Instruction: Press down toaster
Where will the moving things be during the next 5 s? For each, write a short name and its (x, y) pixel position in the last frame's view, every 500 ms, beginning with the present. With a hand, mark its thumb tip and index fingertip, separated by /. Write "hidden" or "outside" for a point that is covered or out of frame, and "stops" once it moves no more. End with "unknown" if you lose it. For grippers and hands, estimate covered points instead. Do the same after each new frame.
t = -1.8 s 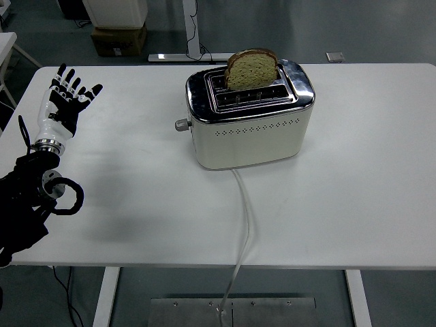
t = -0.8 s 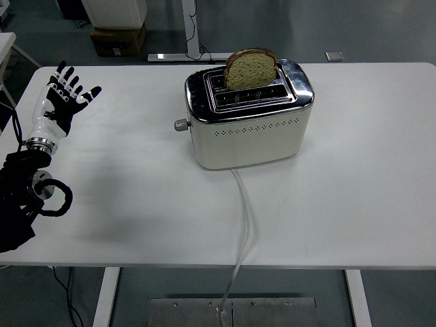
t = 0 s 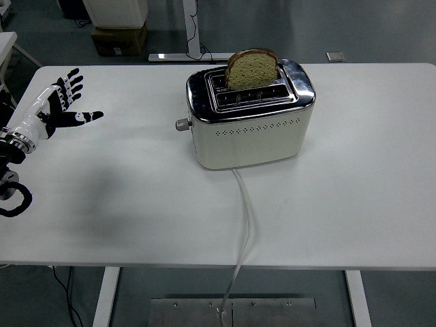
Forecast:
black and white robot hand: (102, 114)/(78, 69) (89, 110)/(77, 54) (103, 122)/(108, 62) (102, 138)/(116, 79) (101, 153)/(125, 95) (112, 157)/(140, 99) (121, 162)/(150, 105) (121, 162)/(149, 104) (128, 165)/(154, 107) (134, 169)/(160, 110) (141, 173)/(169, 116)

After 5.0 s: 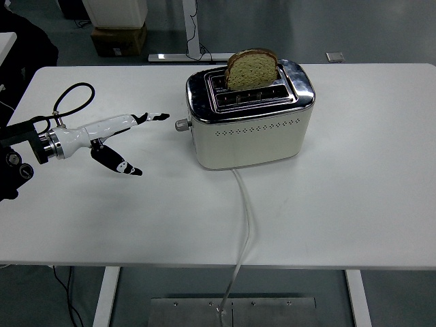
slice of bread: (252, 73) (252, 73) (252, 74) (252, 79) (252, 85) (252, 89) (252, 87) (252, 79) (252, 73) stops
silver toaster lever: (183, 125) (183, 125) (183, 126) (184, 130) (184, 134) (185, 138) (185, 135) (183, 129) (183, 125) stops
black and white robot hand: (141, 173)/(169, 116) (146, 175)/(173, 118) (151, 178)/(178, 122) (155, 182)/(182, 126) (156, 187)/(184, 132) (157, 191)/(183, 138) (153, 200)/(179, 147) (147, 185)/(163, 130) (142, 156)/(141, 100) (134, 119)/(114, 69) (128, 96)/(94, 59)

